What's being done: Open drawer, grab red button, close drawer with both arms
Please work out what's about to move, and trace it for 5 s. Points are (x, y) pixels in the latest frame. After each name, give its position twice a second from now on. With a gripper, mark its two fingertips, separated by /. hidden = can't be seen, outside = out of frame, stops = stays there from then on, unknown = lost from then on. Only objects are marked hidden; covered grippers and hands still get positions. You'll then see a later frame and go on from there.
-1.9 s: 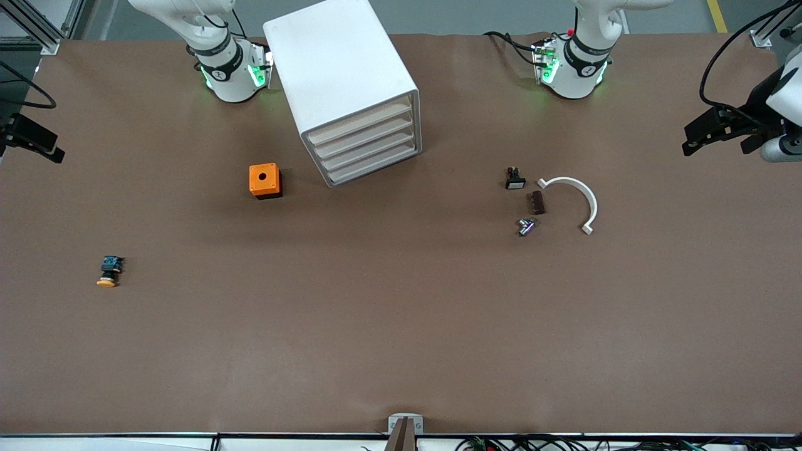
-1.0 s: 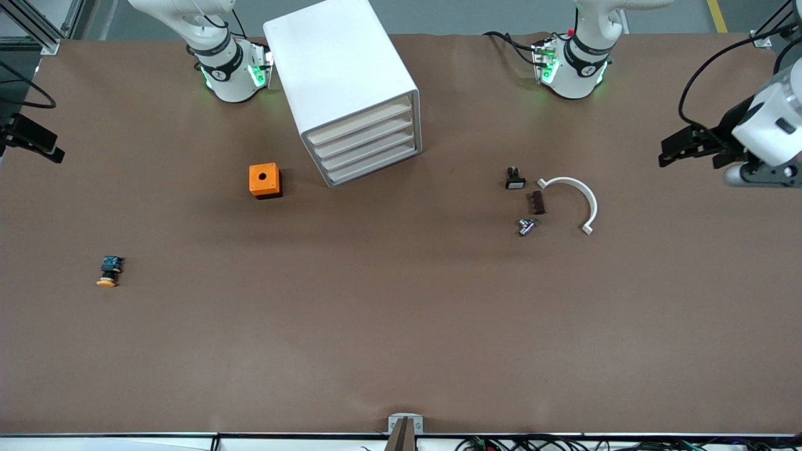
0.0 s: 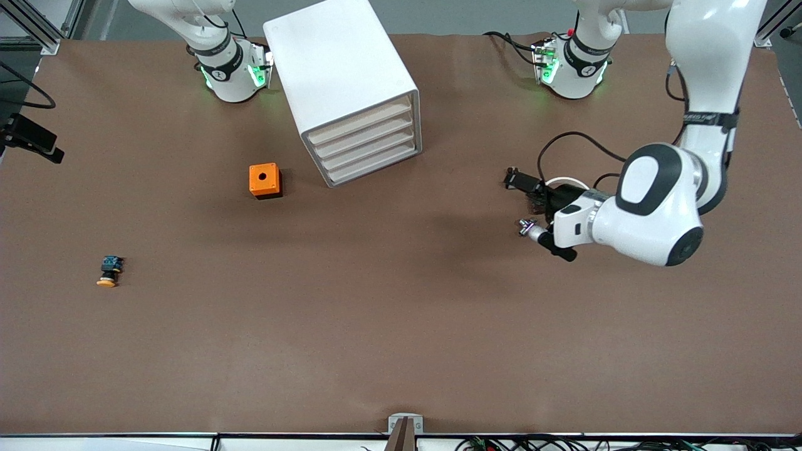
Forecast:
white drawer: (345, 91) (345, 91) (345, 91) (345, 91) (345, 91) (345, 92) (349, 101) (360, 126) (370, 147) (373, 154) (373, 154)
red push button: hidden hidden hidden hidden hidden hidden (353, 129) (362, 147) (372, 166) (376, 173) (376, 173)
robot's left gripper: (507, 179)/(531, 195) (439, 161)/(456, 180) (398, 136)/(409, 157) (384, 130)/(389, 148) (379, 125)/(382, 140) (371, 123)/(373, 131) (372, 131)/(373, 134) (382, 152)/(383, 153) (396, 175)/(397, 176) (399, 176)/(402, 182) (424, 195)/(434, 207)
robot's right gripper: (4, 153)/(60, 158) (4, 153)/(59, 158) (5, 153)/(60, 159) (8, 157)/(63, 162) (24, 162)/(77, 167) (78, 159)/(128, 169) (148, 140)/(193, 161) (221, 126)/(259, 153) (297, 138)/(324, 171) (358, 142)/(379, 173) (364, 157)/(382, 188)

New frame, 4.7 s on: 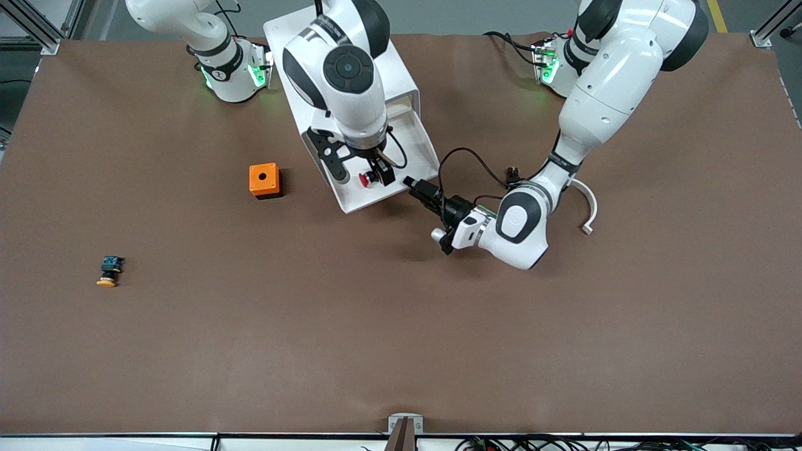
white drawer: (373, 154) (373, 154) (373, 154) (373, 154) (373, 154) (373, 154) (373, 154) (367, 139) (356, 116) (345, 93) (345, 91)
red push button: (376, 173) (376, 173) (376, 173) (376, 177) (375, 179) (356, 167) (243, 165) (147, 195) (123, 226) (131, 251) (138, 260)
robot's left gripper: (403, 180)/(408, 189) (435, 201)/(446, 215) (450, 219)/(469, 234) (468, 234)/(495, 251) (446, 233)/(480, 240) (434, 232)/(467, 225) (404, 215)/(435, 202) (381, 194)/(412, 180) (355, 169)/(385, 155) (341, 157)/(371, 142) (339, 163)/(370, 150)
robot's right gripper: (363, 147)/(383, 178) (363, 159)/(381, 189) (367, 157)/(385, 187) (373, 163)/(388, 186) (378, 169)/(386, 182) (360, 152)/(368, 167) (249, 141)/(263, 157) (147, 172)/(166, 182) (111, 219)/(128, 224) (131, 239)/(147, 242) (128, 251)/(144, 253)

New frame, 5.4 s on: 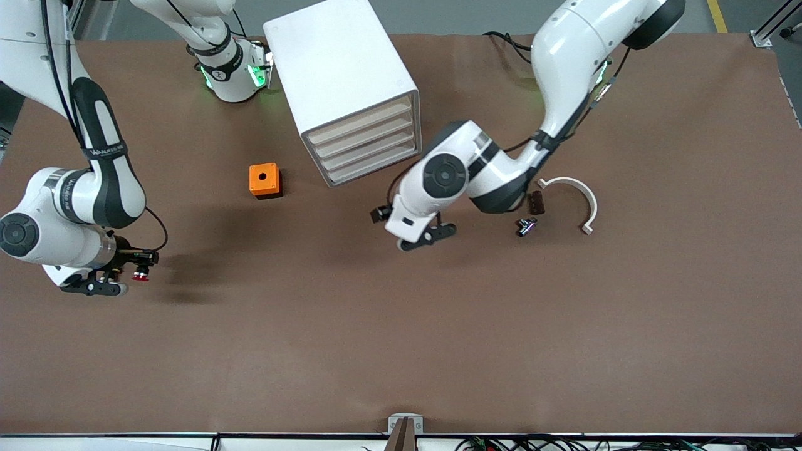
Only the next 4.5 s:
red push button: (143, 267) (148, 269) (154, 270) (159, 272) stops
robot's left gripper: (381, 217)/(414, 206) (460, 256)/(497, 249) (545, 267)/(585, 266) (624, 255)/(671, 257) (682, 186)/(737, 185) (713, 158)/(769, 154) (705, 164)/(761, 161) (691, 163)/(745, 162) stops
robot's right gripper: (139, 258)/(154, 259) (146, 264)/(161, 264) (150, 264)/(165, 265) (153, 265)/(168, 265) (145, 265)/(172, 266) (121, 260)/(156, 262) (84, 233)/(123, 236) (46, 210)/(90, 214) (44, 184)/(94, 191) (28, 178)/(79, 186)

